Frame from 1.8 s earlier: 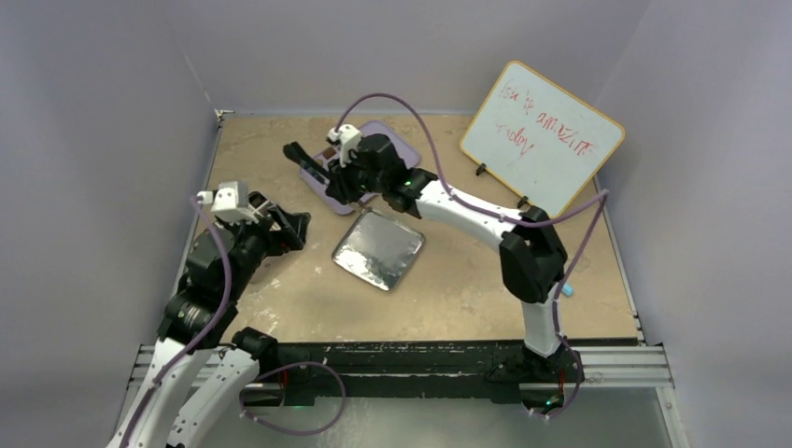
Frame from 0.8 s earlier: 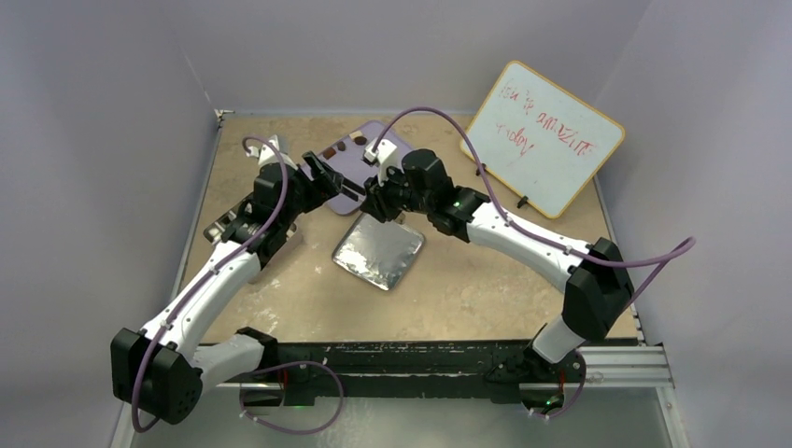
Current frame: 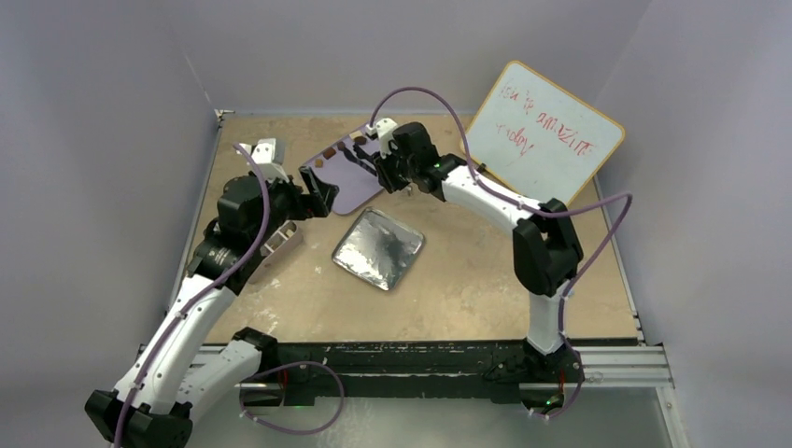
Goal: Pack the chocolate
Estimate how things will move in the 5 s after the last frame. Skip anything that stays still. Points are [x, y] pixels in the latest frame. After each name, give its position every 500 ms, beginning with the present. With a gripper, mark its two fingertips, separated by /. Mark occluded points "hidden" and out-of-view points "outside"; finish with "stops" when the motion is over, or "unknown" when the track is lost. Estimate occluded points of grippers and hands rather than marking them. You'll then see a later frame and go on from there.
black-tipped metal tongs: [375, 168] [385, 162] [384, 161] [384, 161] [384, 161] [351, 169] [301, 202] [279, 213] [263, 228] [255, 234] [256, 234]
round brown chocolate: [360, 140] [360, 140] [360, 140] [360, 141] [359, 142] [324, 147] [267, 181] [246, 191] hidden hidden hidden
robot's left gripper: [303, 187]/[336, 187] [305, 202]/[338, 209] [302, 202]/[335, 210] [296, 199]/[329, 207] [287, 198]/[322, 206] [271, 198]/[308, 203] [262, 201]/[299, 206] [242, 200]/[280, 207] [233, 207]/[271, 214] stops
robot's right gripper: [382, 181]/[389, 175] [385, 171]/[394, 165] [383, 166]/[392, 159] [382, 167]/[387, 162] [383, 173]/[388, 169] [353, 180]/[358, 177] [307, 213]/[312, 209] [281, 227]/[285, 223] [263, 244]/[268, 239] [257, 247]/[261, 242] [255, 249]/[261, 242]

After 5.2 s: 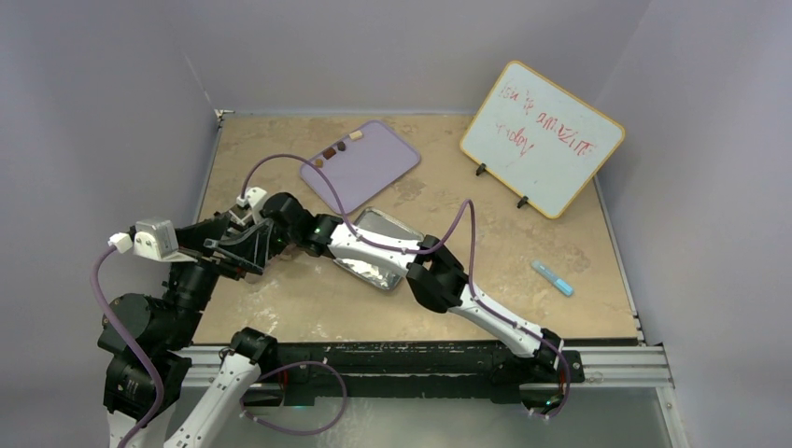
black-tipped metal tongs: [256, 234] [261, 230] [302, 209] [385, 195] [443, 211] [455, 224] [455, 233] stops
robot's left gripper: [230, 211]/[268, 217] [230, 211]/[268, 217] [256, 215]/[292, 221] [307, 229]/[340, 237] [296, 228]/[332, 232] [290, 229]/[327, 233] [288, 228]/[325, 233] [270, 224]/[309, 228] [235, 227]/[277, 227] stops
robot's right gripper: [254, 249]/[260, 241] [261, 248]/[267, 241] [301, 204]/[308, 197] [383, 205]/[392, 200] [447, 221]/[456, 219] [450, 242]/[465, 239] [448, 242]/[468, 240] [419, 244]/[432, 236] [374, 268]/[383, 258] [361, 278]/[368, 269] [361, 277]/[363, 275]

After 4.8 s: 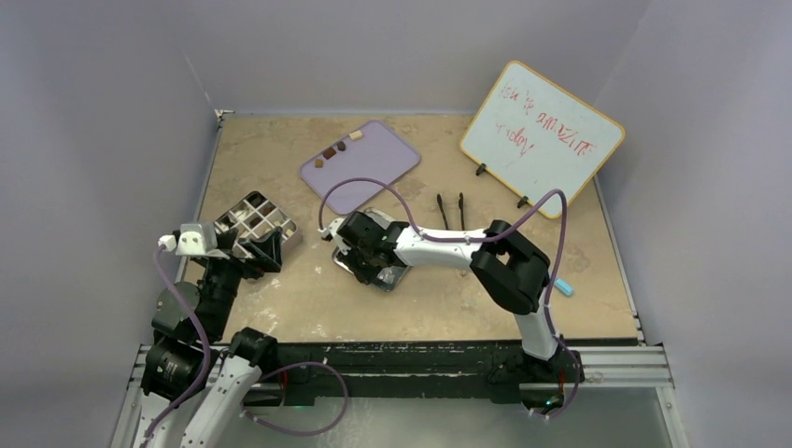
pink tin lid with rabbit print and silver underside: [377, 249] [376, 248] [375, 251] [377, 255] [378, 258] [378, 261] [378, 261] [378, 253] [360, 235] [369, 213] [368, 205]
robot's left gripper: [237, 226]/[278, 226] [238, 226]/[279, 226] [263, 216]/[300, 229] [330, 238]/[339, 268] [348, 246]/[351, 276] [361, 261]/[360, 288] [360, 261]/[359, 277] [360, 267]/[361, 271] [357, 241]/[359, 243] [357, 208]/[359, 208] [344, 195]/[346, 196]
robot's right gripper: [360, 278]/[363, 274] [361, 276]/[361, 276] [356, 266]/[356, 266] [362, 267]/[362, 267] [364, 271]/[364, 271] [364, 269]/[364, 269] [364, 269]/[364, 269] [366, 252]/[369, 248] [380, 206]/[407, 194] [383, 221]/[406, 215] [393, 211]/[407, 208]

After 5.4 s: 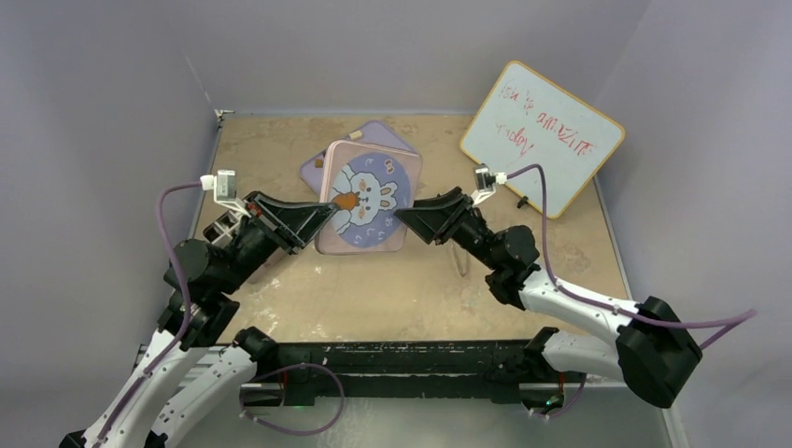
pink tin lid with rabbit print and silver underside: [368, 198] [361, 193] [354, 187] [320, 179] [278, 180] [260, 224] [271, 230] [305, 184] [317, 171] stops
robot's left gripper: [336, 200]/[337, 201] [319, 197]/[324, 197] [283, 203]/[312, 202] [262, 202]/[299, 204] [261, 207]/[304, 211] [265, 167]/[313, 170] [253, 160]/[284, 149] [245, 205]/[269, 186] [276, 207]/[291, 190] [283, 203]/[293, 189] [289, 194]/[293, 186]
robot's right gripper: [396, 210]/[397, 203] [393, 202]/[392, 202] [382, 187]/[382, 187] [344, 176]/[345, 177] [299, 179]/[300, 180] [274, 209]/[276, 209] [285, 220]/[286, 221] [331, 171]/[331, 172] [339, 163]/[339, 164] stops

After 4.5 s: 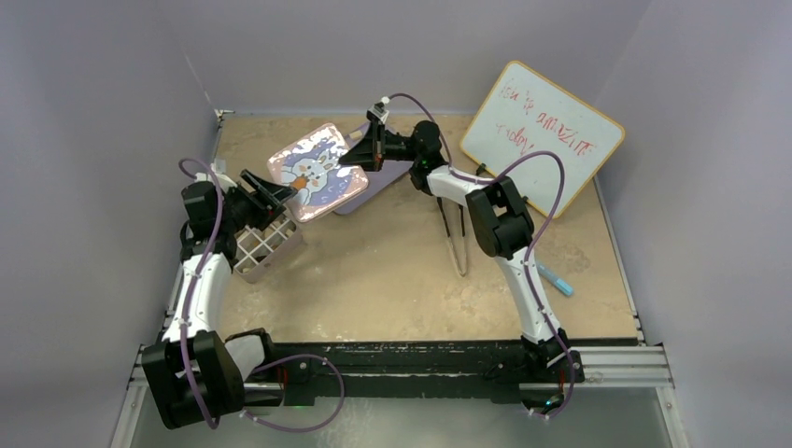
pink tin lid with rabbit print and silver underside: [318, 172] [314, 172] [308, 176] [277, 177] [263, 190] [257, 207] [250, 210] [243, 206] [256, 193] [278, 178] [286, 177]
robot's left gripper: [284, 205]/[294, 190] [289, 193]/[292, 187] [284, 188]/[285, 186] [260, 179]/[261, 177] [242, 185]/[243, 182] [235, 206]/[236, 204] [237, 217]/[238, 214] [221, 202]/[222, 199] [227, 188]/[227, 185] [251, 180]/[250, 178] [258, 182]/[257, 180]
robot's right gripper: [338, 163]/[338, 165] [336, 164]/[336, 165] [335, 169]/[334, 173] [355, 170]/[355, 182] [364, 159]/[362, 173] [364, 161]/[363, 168] [363, 162]/[363, 169] [363, 162]/[363, 169] [347, 171]/[353, 177] [339, 180]/[343, 188] [332, 181]/[333, 189]

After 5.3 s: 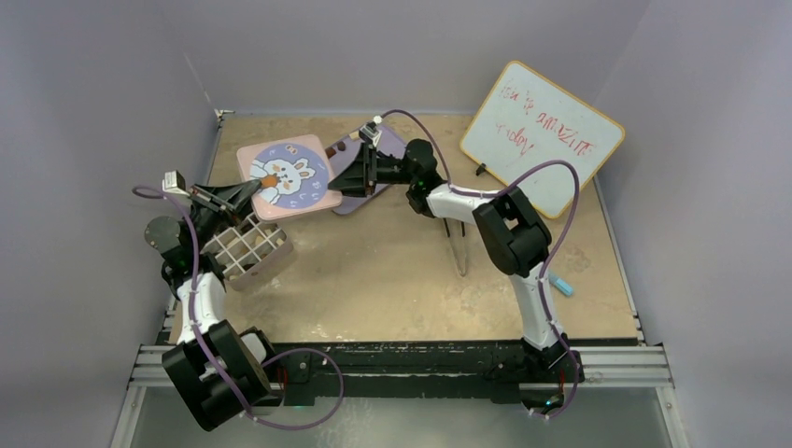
pink tin lid with rabbit print and silver underside: [290, 177] [291, 175] [266, 197] [237, 237] [236, 242] [240, 231] [247, 225] [253, 224] stops
pink tin box with dividers: [244, 244] [244, 244] [244, 244] [245, 243] [246, 243] [250, 240] [254, 235] stops
robot's left gripper: [259, 182]/[257, 181] [240, 188]/[240, 172] [191, 209]/[204, 178] [203, 191]/[232, 168] [205, 203]/[231, 177] [205, 214]/[228, 185] [213, 226]/[230, 201] [221, 233]/[238, 209] [225, 229]/[241, 206] [217, 231]/[236, 205] [228, 239]/[243, 213]
robot's right gripper: [329, 186]/[329, 190] [328, 185]/[328, 186] [310, 176]/[311, 177] [262, 237]/[264, 237] [259, 230]/[261, 230] [265, 221]/[266, 222] [272, 216]/[274, 216] [281, 212]/[283, 213] [295, 197]/[304, 201] [292, 204]/[307, 204] [294, 215]/[305, 214]

